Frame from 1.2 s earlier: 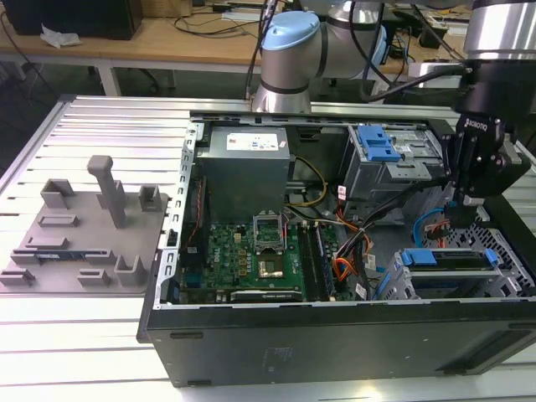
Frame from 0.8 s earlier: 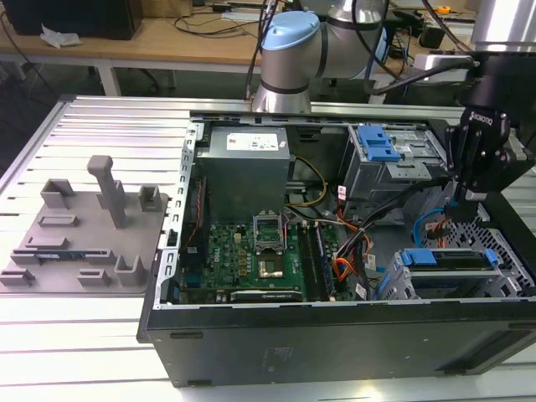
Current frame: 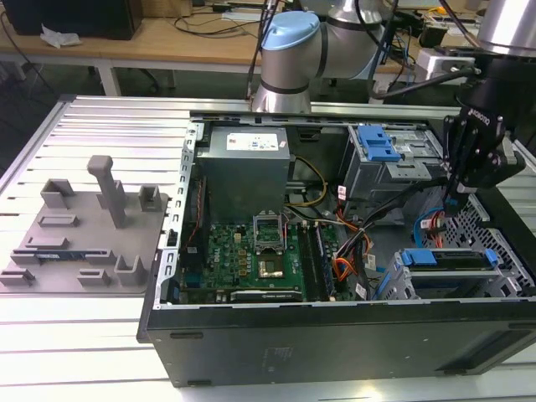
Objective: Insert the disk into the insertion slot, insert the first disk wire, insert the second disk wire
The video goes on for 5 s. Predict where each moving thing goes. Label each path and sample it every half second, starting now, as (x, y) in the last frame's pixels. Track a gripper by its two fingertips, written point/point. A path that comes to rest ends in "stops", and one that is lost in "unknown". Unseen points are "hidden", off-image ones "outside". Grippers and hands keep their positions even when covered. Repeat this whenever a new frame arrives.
gripper: (452, 202)/(455, 205) (457, 205)/(459, 208) (461, 213)/(464, 217) (462, 216)/(465, 220) (462, 217)/(465, 221) (464, 218)/(466, 222) (468, 220)/(470, 224) stops

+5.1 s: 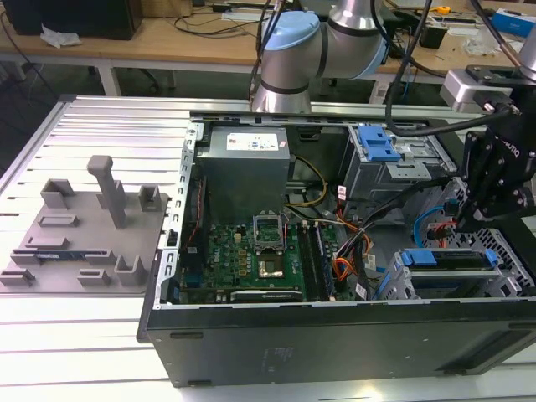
gripper: (467, 223)/(469, 227) (467, 225)/(469, 229) (467, 225)/(469, 229) (468, 227)/(471, 231) (470, 231)/(473, 235) (472, 235)/(475, 239) (472, 237)/(475, 242) stops

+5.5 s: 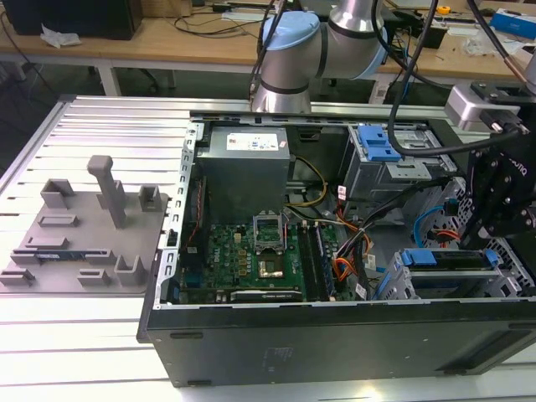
gripper: (472, 241)/(475, 245) (472, 242)/(474, 246) (472, 242)/(474, 247) (471, 243)/(474, 248) (470, 245)/(473, 249) (469, 246)/(472, 250) (468, 248)/(471, 252) (466, 247)/(471, 256) (465, 241)/(475, 259) (475, 231)/(485, 248) (477, 227)/(488, 245)

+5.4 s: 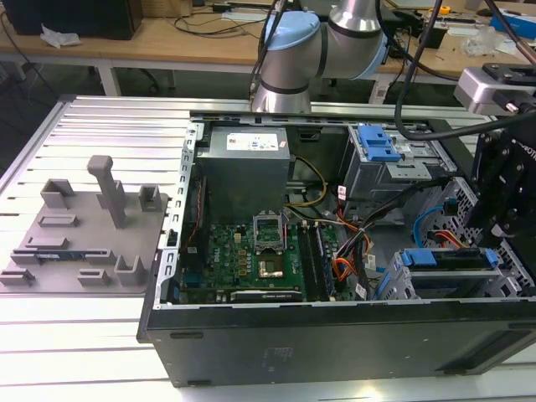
gripper: (477, 227)/(488, 244) (476, 226)/(487, 244) (476, 226)/(487, 243) (481, 212)/(493, 229) (481, 207)/(493, 222) (472, 202)/(484, 218) (458, 194)/(469, 209) (454, 188)/(464, 202) (449, 189)/(459, 203) (449, 193)/(460, 206) (449, 196)/(461, 209)

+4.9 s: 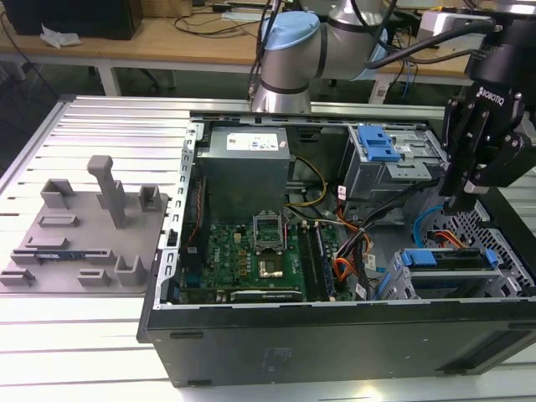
gripper: (449, 196)/(460, 209) (449, 198)/(461, 210) (452, 200)/(465, 212) (450, 203)/(463, 214) (449, 203)/(462, 213) (447, 203)/(461, 213) (447, 204)/(461, 213) (449, 205)/(458, 212) (451, 208)/(454, 211) (449, 208)/(452, 210) (442, 202)/(445, 204)

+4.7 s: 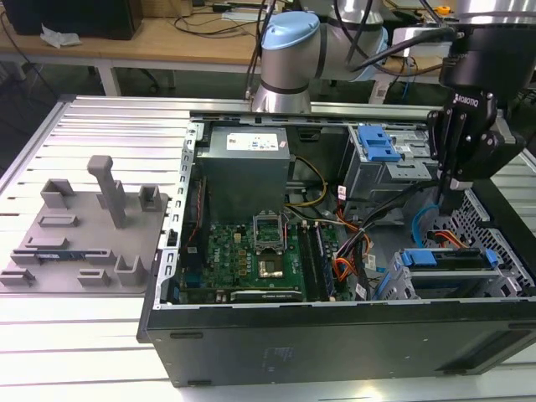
blue SATA cable: (425, 219) (427, 218) (429, 217) (429, 216) (429, 219) (430, 223) (430, 226) (430, 227) stops
gripper: (446, 205)/(449, 207) (441, 201)/(444, 204) (452, 206)/(455, 209) (450, 204)/(453, 207) (454, 213)/(457, 217) (456, 221)/(458, 225) (457, 227)/(459, 231) (457, 234)/(459, 238) (457, 235)/(459, 240) (458, 240)/(461, 244) (458, 241)/(460, 245)

